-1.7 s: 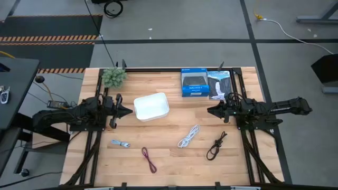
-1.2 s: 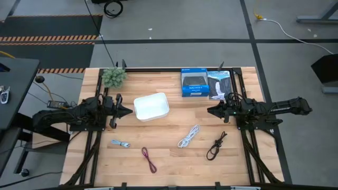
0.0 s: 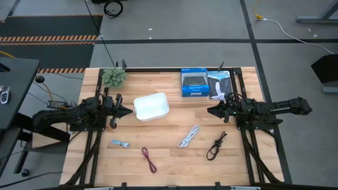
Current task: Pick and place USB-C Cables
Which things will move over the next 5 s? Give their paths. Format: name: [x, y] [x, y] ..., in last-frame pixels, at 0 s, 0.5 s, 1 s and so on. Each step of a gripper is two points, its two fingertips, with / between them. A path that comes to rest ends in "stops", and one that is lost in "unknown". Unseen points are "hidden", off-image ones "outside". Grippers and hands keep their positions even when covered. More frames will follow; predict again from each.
left gripper: [133, 112]/[133, 111] [132, 110]/[132, 109] [129, 99]/[129, 98] [125, 86]/[124, 85] [121, 83]/[120, 82] [129, 95]/[128, 94] [136, 108]/[136, 107] [140, 113]/[140, 112] [140, 124]/[140, 123] [136, 138]/[137, 136] [130, 146]/[133, 140]

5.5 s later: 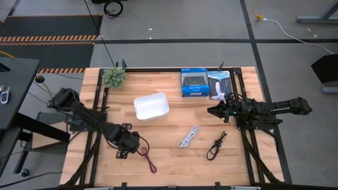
light blue cable: hidden hidden hidden hidden [125, 139] [140, 122] [150, 106] stops
left gripper: [124, 147]/[127, 138] [121, 148]/[124, 139] [121, 147]/[123, 140] [122, 146]/[123, 142] [127, 140]/[128, 138] [142, 122]/[142, 120] [152, 106]/[151, 104] [153, 105]/[152, 103] stops

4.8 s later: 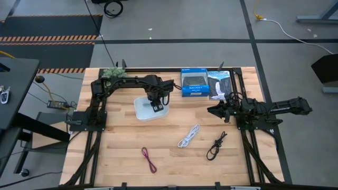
left gripper: [153, 105]/[152, 102] [153, 106]/[151, 100] [151, 107]/[150, 100] [149, 116]/[150, 110] [146, 135]/[149, 129] [144, 152]/[150, 145] [144, 160]/[152, 153] [144, 161]/[151, 155] [146, 160]/[150, 156] [147, 159]/[149, 157] [147, 152]/[148, 150]

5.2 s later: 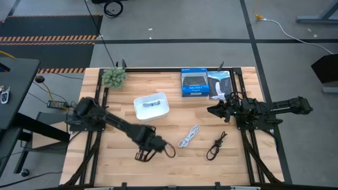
maroon cable: hidden [156, 127] [156, 109] [156, 107] [155, 109] [154, 110] [154, 111] [154, 111] [154, 111] hidden hidden
left gripper: [147, 148]/[148, 146] [151, 129]/[152, 127] [152, 112]/[152, 109] [152, 109]/[152, 107] [152, 110]/[151, 108] [152, 112]/[151, 110] [155, 111]/[154, 108] [159, 110]/[157, 105] [170, 114]/[169, 109] [182, 127]/[180, 121] [185, 137]/[183, 131]

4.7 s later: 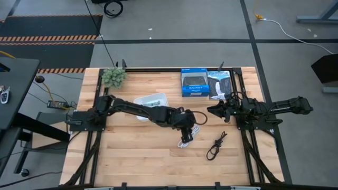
white cable: [189, 136] [189, 136] [189, 136] [184, 134] [181, 133] [180, 132] [180, 132] [180, 132] [179, 130] [177, 124] [173, 113]
left gripper: [185, 133]/[183, 127] [185, 140]/[184, 133] [185, 142]/[183, 136] [180, 139]/[180, 133] [176, 136]/[177, 130] [175, 135]/[179, 129] [174, 135]/[182, 129] [177, 133]/[181, 131] [177, 131]/[179, 129] [172, 124]/[173, 121] [165, 114]/[166, 112]

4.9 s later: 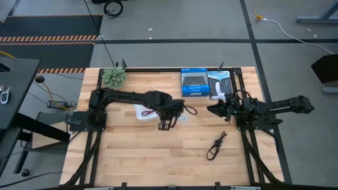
white cable: [174, 116] [168, 103] [158, 94] [141, 88] [135, 86] [144, 94] [149, 99] [151, 101] stops
left gripper: [166, 117]/[167, 114] [161, 105]/[161, 102] [151, 98]/[150, 96] [136, 93]/[134, 91] [131, 92]/[129, 90] [139, 98]/[138, 96] [145, 102]/[143, 100] [147, 104]/[146, 102] [147, 104]/[146, 102] [148, 105]/[146, 102] [150, 107]/[146, 101]

